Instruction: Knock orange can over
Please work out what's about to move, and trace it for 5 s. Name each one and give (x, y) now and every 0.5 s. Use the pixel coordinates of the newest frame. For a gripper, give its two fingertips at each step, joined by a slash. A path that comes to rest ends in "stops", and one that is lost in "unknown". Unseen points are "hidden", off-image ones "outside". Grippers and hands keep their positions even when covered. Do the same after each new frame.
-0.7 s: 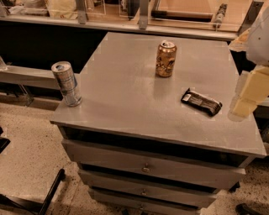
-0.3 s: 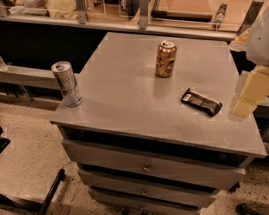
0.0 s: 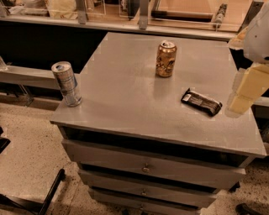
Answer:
robot gripper: (231, 114)/(229, 45) (229, 92)/(234, 33) (222, 72)/(233, 18) (213, 58)/(229, 9) (205, 53)/(224, 13) (184, 52)/(202, 16) (173, 55)/(192, 21) (169, 60)/(186, 26) (167, 64)/(184, 31) (164, 66)/(181, 35) (159, 66)/(173, 39)

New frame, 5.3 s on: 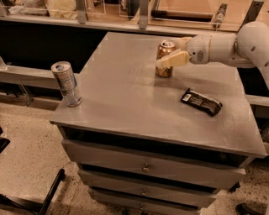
orange soda can: (166, 59) (165, 58) (161, 56) (154, 54) (147, 51) (144, 56) (142, 60) (149, 65) (153, 68) (151, 68) (149, 68)
robot gripper: (157, 64)/(168, 42) (157, 60)/(163, 44) (152, 57)/(157, 44) (145, 57)/(149, 42) (138, 56)/(141, 41) (136, 63)/(138, 47) (136, 70)/(138, 53) (144, 76)/(144, 59) (148, 81)/(147, 63) (155, 88)/(156, 60) (163, 95)/(164, 58)

